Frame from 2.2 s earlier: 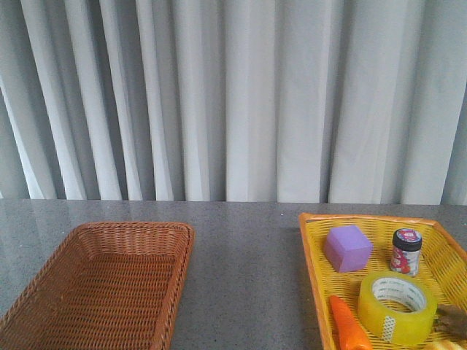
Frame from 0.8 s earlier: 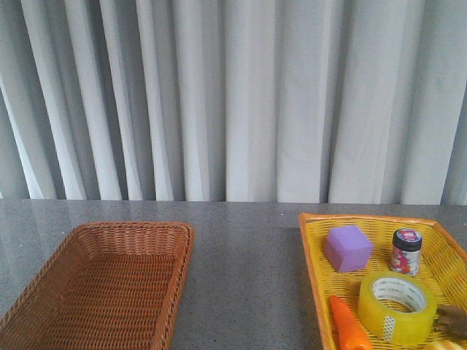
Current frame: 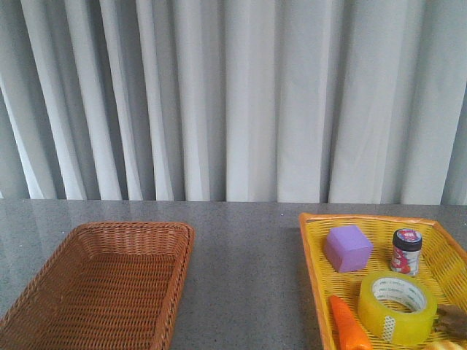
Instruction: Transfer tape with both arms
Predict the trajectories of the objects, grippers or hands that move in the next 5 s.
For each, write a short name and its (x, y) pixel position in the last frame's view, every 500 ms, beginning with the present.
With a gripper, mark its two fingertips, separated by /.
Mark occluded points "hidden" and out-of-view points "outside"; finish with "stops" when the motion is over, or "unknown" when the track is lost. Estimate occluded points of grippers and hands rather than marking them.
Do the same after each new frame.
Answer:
yellow tape roll: (397, 308) (397, 308) (397, 308) (397, 308) (397, 308) (397, 308) (397, 304) (387, 274) (328, 206) (257, 279) (234, 312)
robot's right gripper: outside outside outside (444, 187)/outside (430, 253)/(466, 252) (420, 282)/(454, 282) (414, 302)/(444, 303) (415, 272)/(429, 273) (301, 183)/(311, 182) (241, 285)/(250, 281) (254, 301)/(263, 296)

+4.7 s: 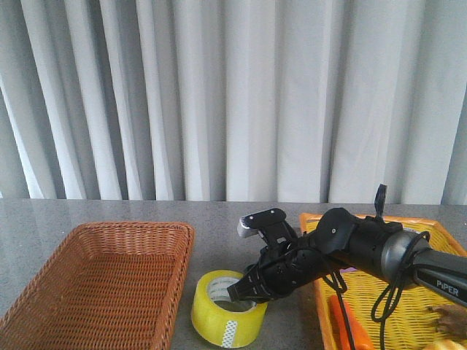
yellow tape roll: (229, 308) (237, 314) (242, 317) (242, 317) (242, 317) (242, 317) (242, 317) (242, 317) (242, 317) (241, 317) (237, 319)
robot's left gripper: outside outside outside outside outside outside (93, 234)/(123, 250) (195, 220)/(218, 238) (219, 266)/(237, 286) (209, 290)/(225, 309) (213, 299)/(229, 314)
robot's right gripper: (241, 293)/(251, 289) (254, 303)/(265, 297) (243, 239)/(263, 231) (320, 106)/(324, 104) outside outside outside outside stops

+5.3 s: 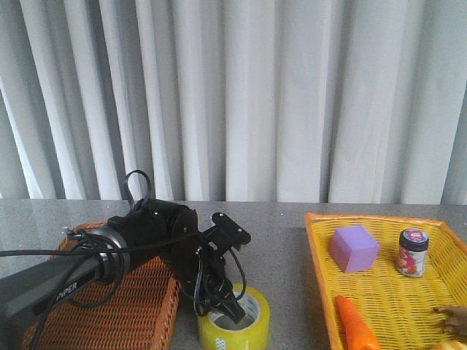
yellow tape roll: (233, 320) (245, 289) (134, 247) (90, 253) (95, 293) (97, 311) stops
robot's left gripper: (217, 302)/(225, 309) (228, 265)/(236, 271) (107, 184)/(116, 190) (72, 255)/(81, 259) (78, 291)/(87, 295) (71, 272)/(87, 279) (17, 192)/(24, 194) outside outside outside outside

